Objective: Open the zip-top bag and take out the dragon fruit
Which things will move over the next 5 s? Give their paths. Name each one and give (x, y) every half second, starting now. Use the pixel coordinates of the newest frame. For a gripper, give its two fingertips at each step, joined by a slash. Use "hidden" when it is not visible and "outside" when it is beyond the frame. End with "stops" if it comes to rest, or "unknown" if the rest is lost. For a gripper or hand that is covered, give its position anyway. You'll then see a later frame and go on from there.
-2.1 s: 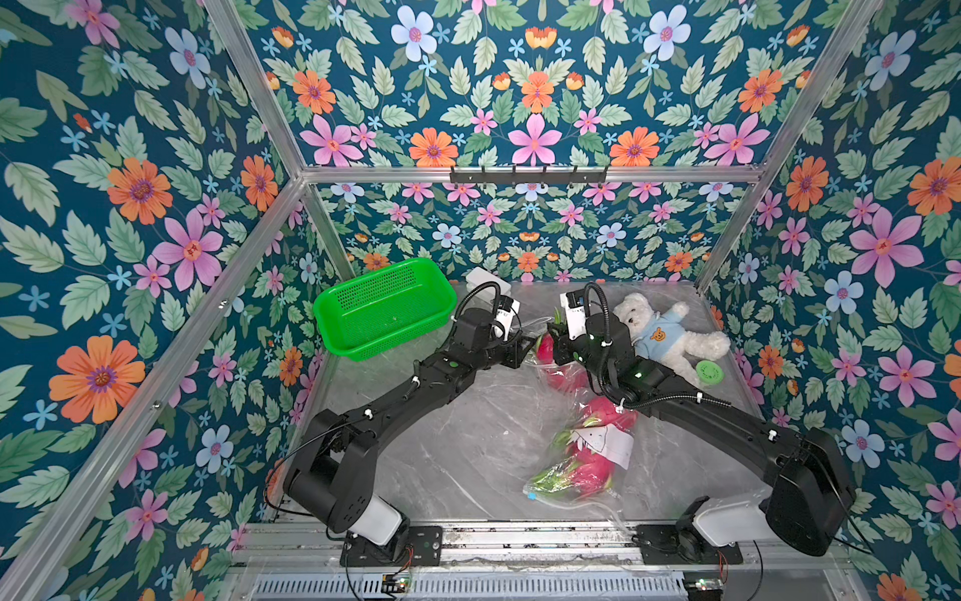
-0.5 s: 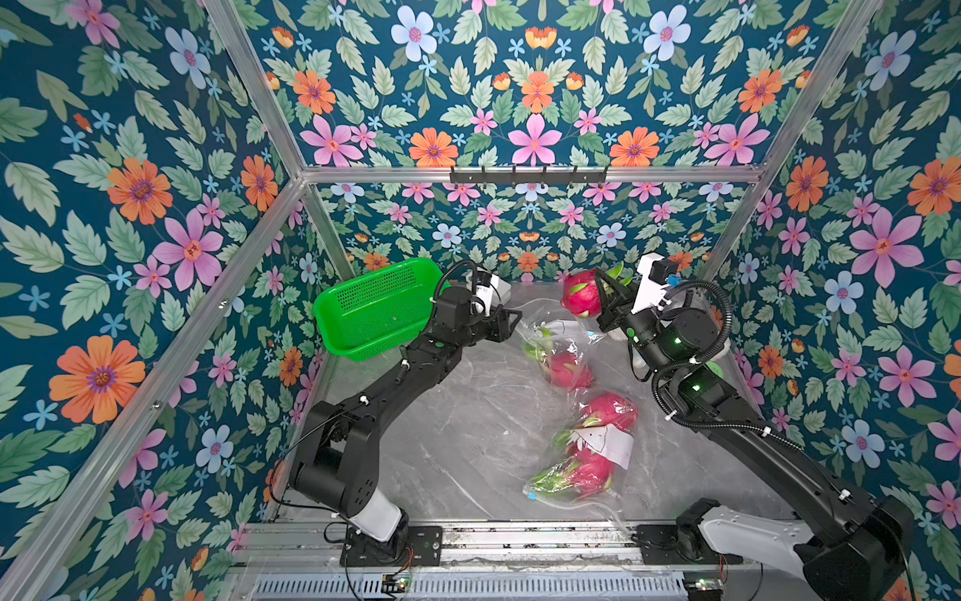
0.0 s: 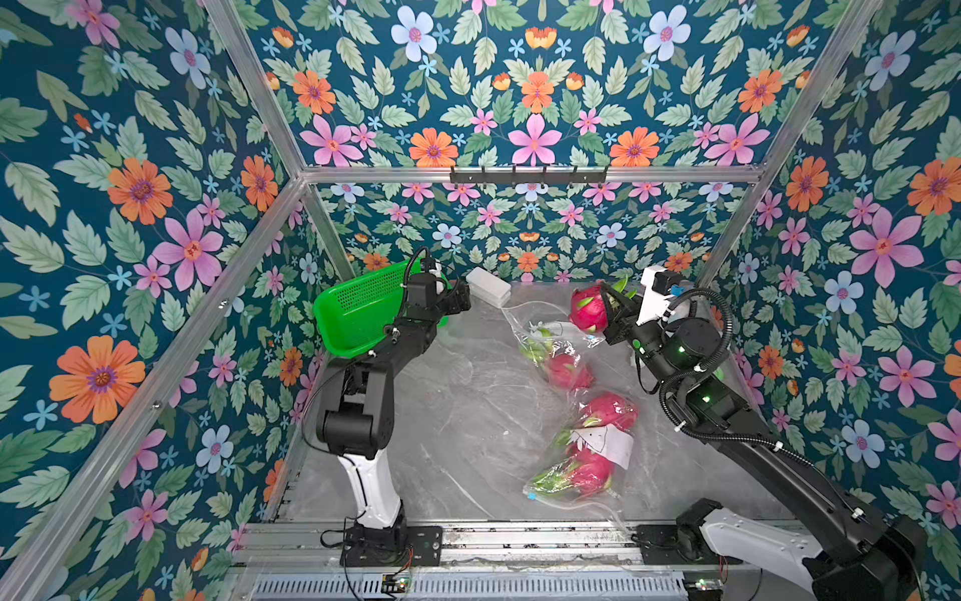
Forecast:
small pink dragon fruit: (593, 308) (598, 322) (602, 318) (599, 307) (559, 289) (502, 290) (490, 307) (495, 321) stops
green plastic basket: (384, 307) (384, 308) (410, 311) (436, 317) (452, 325) stops
robot's left gripper: (438, 292)/(468, 287) (436, 287)/(465, 283) (468, 306)/(494, 304) (506, 319)/(529, 314) (481, 298)/(509, 294) (413, 331)/(444, 319) (407, 340)/(439, 329) (414, 338)/(444, 329) (431, 338)/(459, 331) (473, 330)/(499, 328) (497, 312)/(520, 311)
robot's right gripper: (603, 287)/(605, 286) (606, 300)/(608, 299) (611, 298)/(613, 297) (613, 287)/(615, 287) (568, 264)/(570, 263) (498, 262)/(500, 261) (482, 282)/(484, 281) (488, 296)/(497, 294) (498, 272)/(513, 268) (534, 306)/(536, 305) (543, 313)/(543, 313)

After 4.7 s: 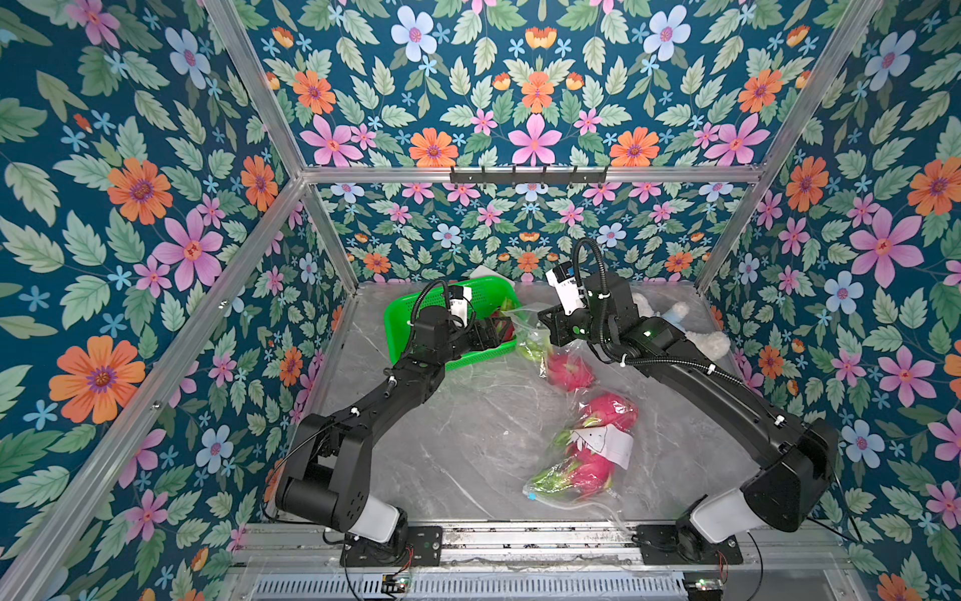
robot's left gripper: (485, 322)/(510, 320) (505, 313)/(524, 312) (523, 314)/(523, 314) (525, 322)/(526, 322) (527, 326)/(527, 326) (530, 332)/(530, 332) (530, 333)/(530, 333) (525, 335)/(525, 335) (523, 335)/(524, 335) (526, 327)/(526, 327) (514, 331)/(514, 331)
robot's right gripper: (540, 315)/(540, 315) (540, 315)/(540, 315) (536, 317)/(536, 317) (545, 335)/(545, 335) (542, 360)/(544, 359) (549, 340)/(549, 340) (544, 367)/(547, 365) (530, 375)/(541, 366) (534, 370)/(535, 369) (553, 361)/(554, 361) (558, 357)/(559, 357)

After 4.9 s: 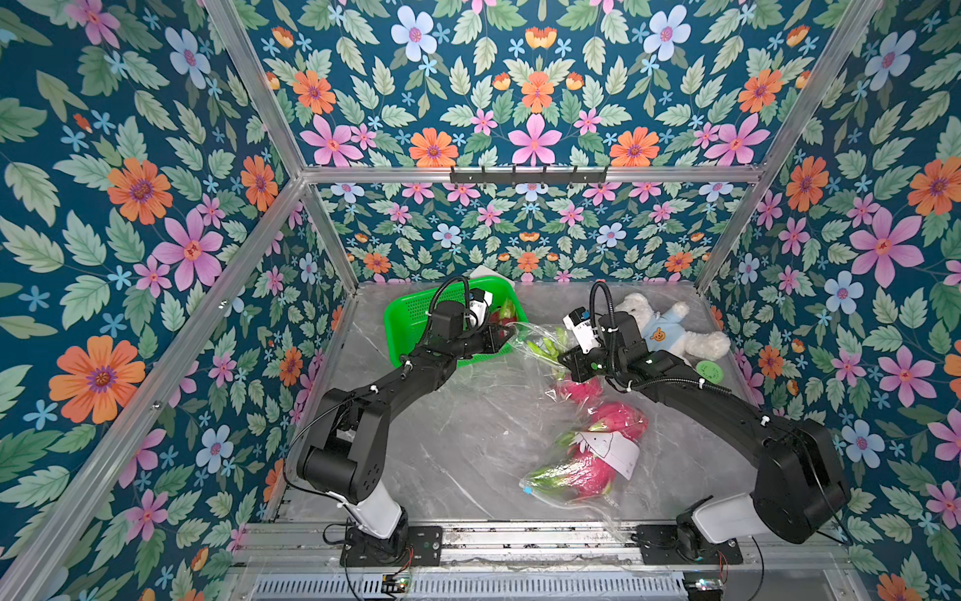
pink dragon fruit with long green leaves: (572, 380) (559, 379) (562, 368) (564, 357) (560, 352) (554, 355) (550, 360) (553, 359) stops
robot's left gripper: (513, 331)/(513, 331) (524, 329)/(524, 329) (531, 326)/(531, 326) (534, 336)/(534, 336) (536, 334)/(536, 334) (535, 337)/(537, 337) (518, 336)/(535, 340) (533, 322)/(547, 332) (549, 325)/(558, 332) (559, 327)/(563, 330) (563, 326)/(564, 327)
robot's right gripper: (559, 358)/(560, 358) (546, 356)/(547, 356) (552, 360)/(553, 360) (558, 331)/(558, 331) (554, 325)/(554, 324) (548, 329)/(548, 329) (551, 337)/(551, 337) (552, 333)/(552, 333) stops

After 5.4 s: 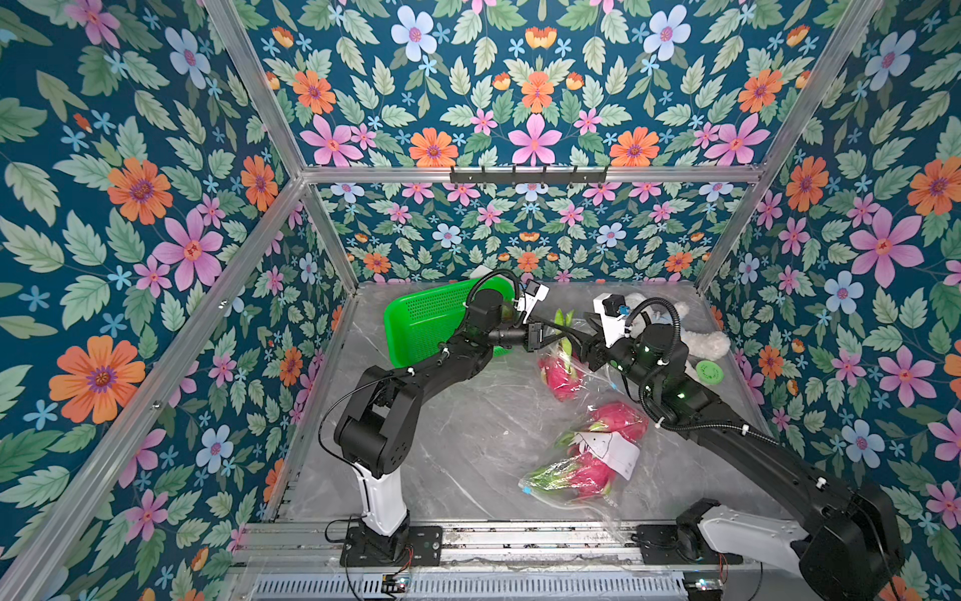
pink dragon fruit with long green leaves: (563, 368) (554, 356) (545, 355) (546, 353) (547, 353) (562, 352) (568, 353) (571, 355) (577, 346) (580, 335) (584, 338)
clear zip-top bag: (565, 370) (557, 361) (550, 359) (549, 356) (548, 356) (561, 354) (568, 355) (570, 359) (575, 353) (576, 341) (580, 342)
robot's left gripper: (567, 331)/(568, 331) (565, 325)/(566, 325) (558, 320)/(559, 320) (561, 318)/(561, 318) (562, 319)/(563, 320) (546, 307)/(559, 318) (549, 316)/(563, 324) (563, 321)/(563, 322) (559, 330)/(560, 330) stops
robot's right gripper: (565, 328)/(583, 316) (558, 346)/(577, 335) (545, 350)/(564, 341) (543, 337)/(562, 327) (551, 328)/(552, 327) (565, 331)/(568, 329) (570, 335)/(574, 332) (570, 337)/(573, 334) (579, 328)/(584, 326) (581, 317)/(586, 316) (587, 323)/(592, 321)

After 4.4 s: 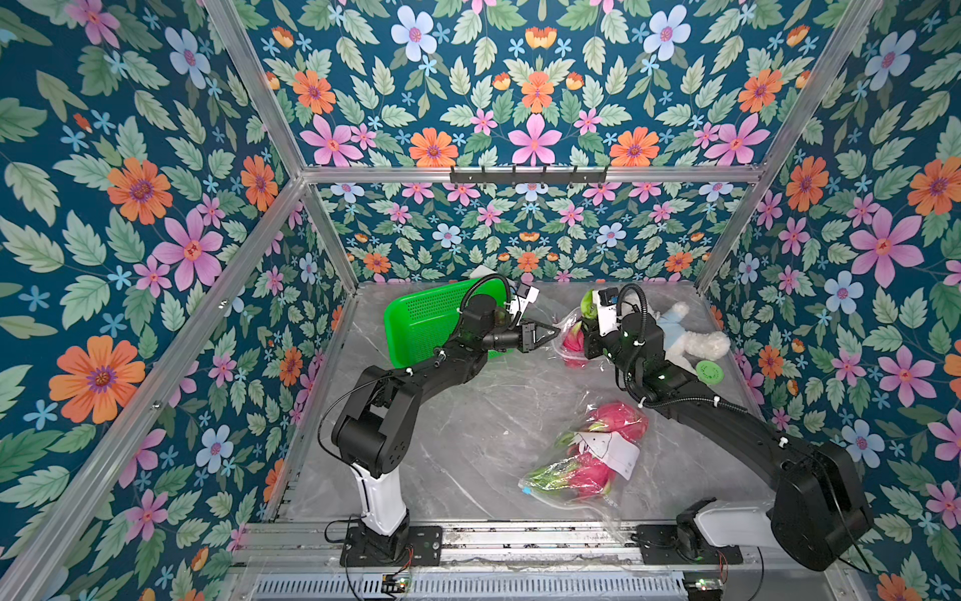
pink dragon fruit with long green leaves: (580, 335) (584, 338) (580, 340) (568, 346) (568, 331) (574, 318) (577, 305) (571, 296) (571, 298) (574, 302) (604, 299)
clear zip-top bag: (575, 341) (579, 342) (575, 344) (566, 347) (566, 347) (570, 339) (571, 331) (567, 323) (567, 319) (570, 316) (601, 319)
robot's left gripper: (560, 332)/(561, 332) (563, 333)/(564, 333) (558, 323)/(558, 323) (555, 317)/(555, 318) (569, 337)/(570, 337) (567, 331)/(567, 332) (564, 332)/(565, 332) (563, 329)/(563, 329) (567, 331)/(567, 332) (569, 332)/(569, 332) (544, 314)/(566, 322)
robot's right gripper: (580, 318)/(585, 317) (590, 320)/(594, 319) (579, 329)/(583, 326) (569, 334)/(572, 332) (570, 315)/(574, 313) (583, 295)/(588, 293) (586, 292)/(591, 290) (576, 279)/(581, 277) (589, 275)/(594, 275) (576, 279)/(581, 278) (614, 279)/(619, 279)

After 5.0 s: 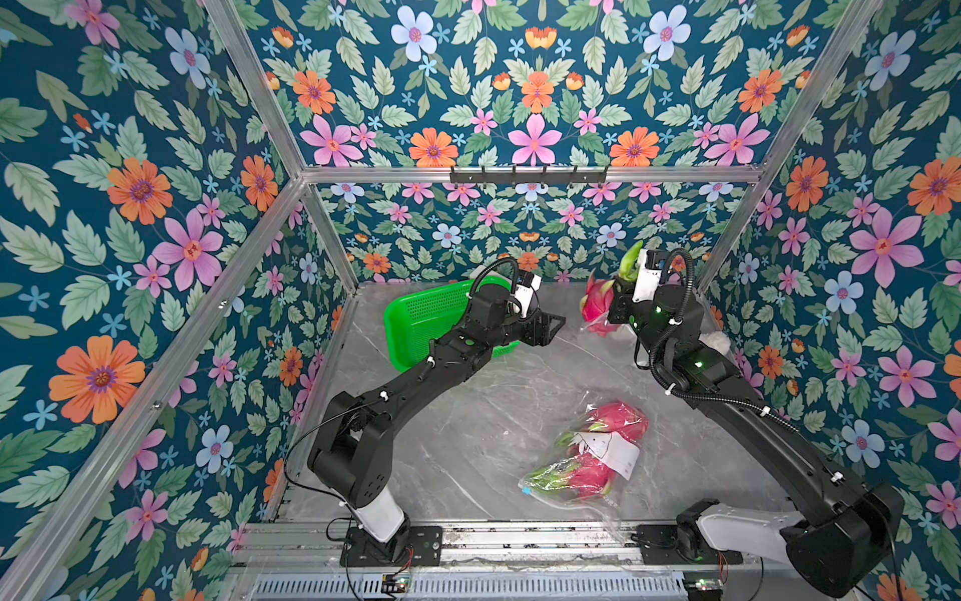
pink dragon fruit with long green leaves: (604, 299) (598, 306) (595, 311) (602, 308) (609, 302) (609, 301) (598, 294) (592, 285) (593, 295) (584, 314) (574, 332)
clear zip-top bag: (601, 319) (595, 321) (593, 323) (600, 327) (607, 333) (606, 337) (601, 336) (598, 332) (595, 326) (586, 321) (578, 317)
robot's left gripper: (544, 314)/(566, 322) (560, 338)/(587, 356) (567, 340)/(593, 356) (591, 342)/(591, 342) (587, 349)/(587, 349) (581, 341)/(581, 341) (571, 346)/(571, 347) (574, 345)/(574, 345) (570, 335)/(571, 335) (564, 332)/(564, 332) (555, 324)/(556, 324)
robot's right gripper: (614, 279)/(619, 279) (617, 290)/(622, 292) (608, 290)/(612, 293) (617, 290)/(621, 293) (629, 287)/(633, 290) (626, 281)/(630, 284) (620, 281)/(623, 283) (612, 262)/(613, 265) (615, 278)/(617, 281) (587, 275)/(588, 277) (582, 305)/(583, 305)

